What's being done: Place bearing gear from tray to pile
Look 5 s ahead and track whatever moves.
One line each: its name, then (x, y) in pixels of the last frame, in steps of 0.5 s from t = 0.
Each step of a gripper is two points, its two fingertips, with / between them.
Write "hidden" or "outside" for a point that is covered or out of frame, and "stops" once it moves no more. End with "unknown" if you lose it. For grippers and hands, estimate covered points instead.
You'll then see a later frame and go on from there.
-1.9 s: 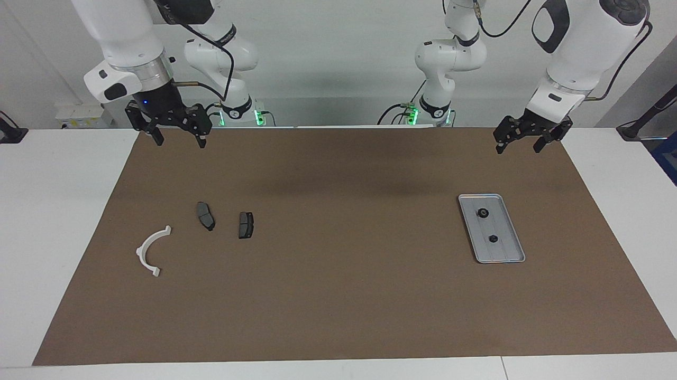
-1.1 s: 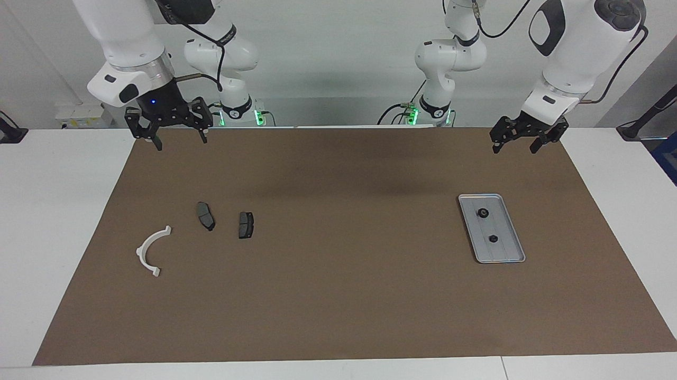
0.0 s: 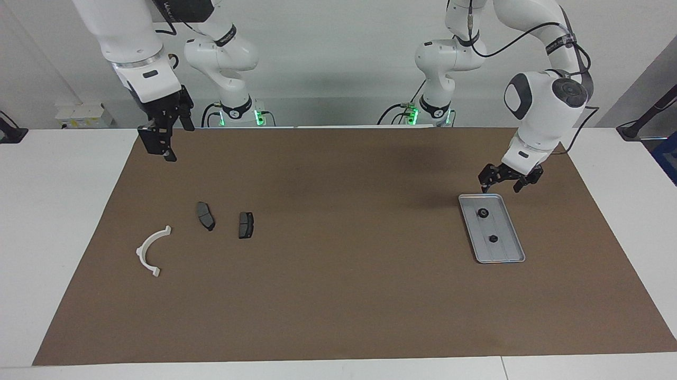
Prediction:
robot's left gripper: (486, 191)/(516, 190) (486, 194)/(516, 194) (485, 199)/(513, 199) (480, 204)/(508, 203) (476, 208)/(503, 208) (473, 210)/(500, 210) (474, 210)/(499, 210) (476, 212)/(496, 212) (476, 214)/(494, 214) (480, 215)/(490, 215) (491, 214)/(501, 214)
robot's right gripper: (172, 159)/(189, 131) (166, 156)/(192, 130) (162, 147)/(204, 138) (169, 140)/(205, 148) (174, 136)/(197, 153) (169, 139)/(200, 151) (164, 144)/(204, 146) (167, 144)/(209, 141) (166, 134)/(209, 130) (176, 134)/(217, 130) (191, 162)/(230, 157)

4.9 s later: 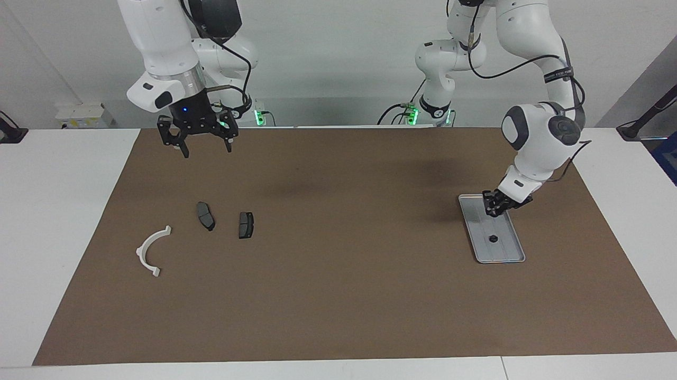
larger black bearing gear: (492, 212) (443, 214) (398, 222) (365, 225) (351, 220) stops
robot's left gripper: (490, 213)/(500, 213) (440, 217)/(451, 215) (392, 225)/(403, 223) (361, 229)/(371, 226) (344, 222)/(354, 219) (344, 224)/(354, 221) (343, 222)/(356, 219) (339, 223)/(366, 218) (379, 238)/(409, 231) (446, 241)/(477, 236) (489, 229)/(519, 228)
robot's right gripper: (189, 157)/(228, 152) (200, 197)/(235, 193) (207, 223)/(240, 219) (207, 223)/(240, 220) (208, 225)/(240, 221) (208, 225)/(240, 222) (208, 225)/(240, 222) (206, 225)/(238, 222) (209, 224)/(241, 222) (255, 212)/(286, 213) (299, 200)/(329, 202)

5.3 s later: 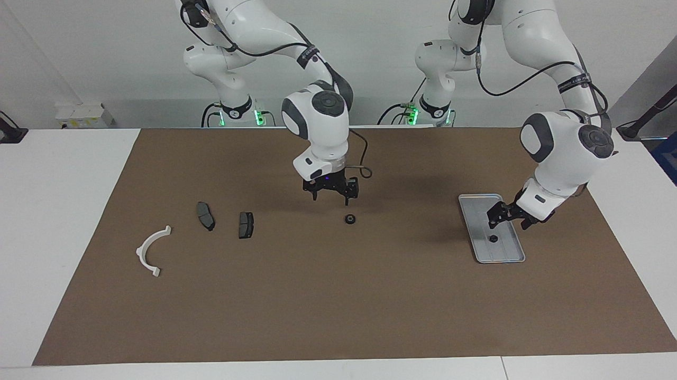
larger black bearing gear: (350, 220) (350, 220) (350, 220) (350, 220) (350, 220) (350, 220) (347, 220) (336, 221) (286, 226) (230, 232) (189, 248)
robot's left gripper: (493, 227)/(523, 227) (488, 231)/(517, 232) (487, 231)/(516, 232) (485, 230)/(513, 231) (486, 230)/(514, 229) (486, 233)/(514, 232) (484, 234)/(512, 232) (484, 236)/(512, 235) (485, 239)/(510, 237) (487, 239)/(507, 238) (487, 239)/(505, 238)
robot's right gripper: (316, 200)/(345, 204) (335, 210)/(362, 217) (338, 217)/(365, 223) (337, 220)/(362, 225) (341, 222)/(357, 226) (344, 223)/(355, 225) (345, 223)/(355, 225) (332, 226)/(342, 228) (280, 229)/(292, 229) (225, 235)/(238, 234) (179, 253)/(192, 252)

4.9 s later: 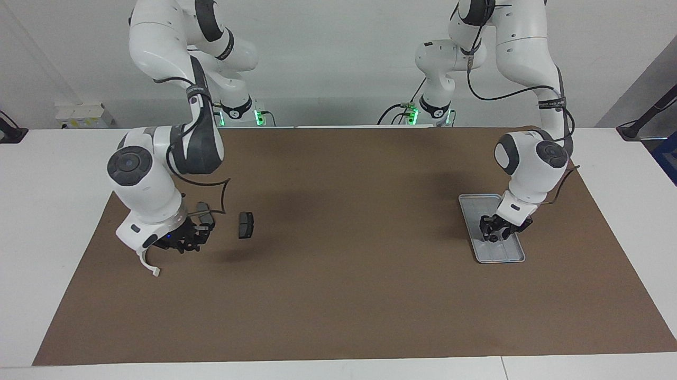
larger black bearing gear: (189, 246) (186, 257) (183, 265) stops
smaller black bearing gear: (493, 239) (493, 239) (495, 238) (473, 233) (417, 226) (381, 220) (363, 225) (358, 227) (360, 232) (362, 238) (363, 239)
robot's left gripper: (487, 239)/(505, 238) (488, 240)/(502, 239) (491, 240)/(498, 240) (495, 237)/(502, 237) (413, 226)/(421, 225) (375, 220)/(382, 218) (361, 227)/(368, 225) (357, 230)/(365, 229) (360, 240)/(367, 238) (360, 242)/(369, 239) (356, 245)/(383, 237)
robot's right gripper: (182, 251)/(196, 249) (179, 262)/(191, 260) (177, 270)/(189, 269) (179, 271)/(191, 270) (177, 270)/(189, 269) (172, 270)/(193, 268) (167, 270)/(199, 266) (167, 270)/(199, 266) (185, 257)/(218, 257) (225, 230)/(256, 238) (231, 212)/(262, 220)

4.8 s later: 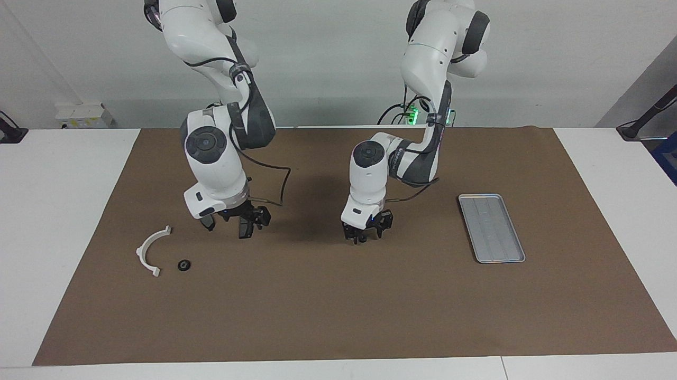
robot's left gripper: (356, 244)/(378, 238) (378, 253)/(407, 244) (473, 261)/(504, 254) (517, 234)/(551, 228) (511, 178)/(543, 174) (515, 163)/(548, 159) (518, 157)/(551, 153) stops
robot's right gripper: (229, 219)/(259, 226) (231, 208)/(262, 216) (241, 205)/(271, 214) (298, 192)/(328, 199) (327, 180)/(358, 186) (339, 192)/(370, 197) (343, 216)/(371, 223) (341, 222)/(368, 229) (347, 231)/(373, 238) (348, 238)/(371, 244) (351, 239)/(368, 244)

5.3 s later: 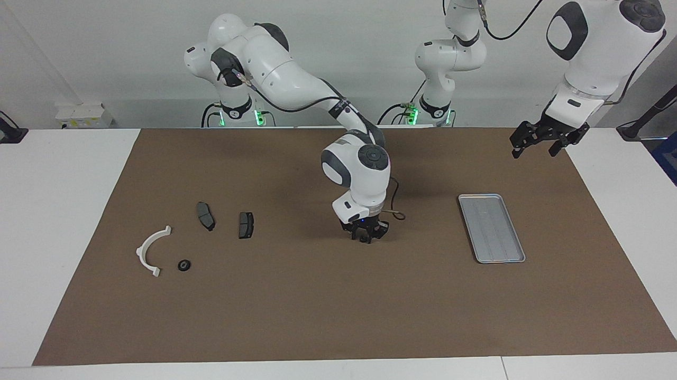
smaller black bearing gear: (363, 239) (362, 238) (360, 237) (346, 236) (295, 244) (244, 252) (205, 260) (212, 265) stops
robot's right gripper: (354, 238)/(369, 242) (358, 239)/(365, 241) (356, 238)/(363, 240) (345, 233)/(352, 235) (282, 237)/(291, 238) (235, 245)/(244, 244) (200, 261)/(208, 260) (209, 269)/(218, 268) (212, 269)/(220, 268) (211, 268)/(224, 267) (200, 266)/(231, 264)

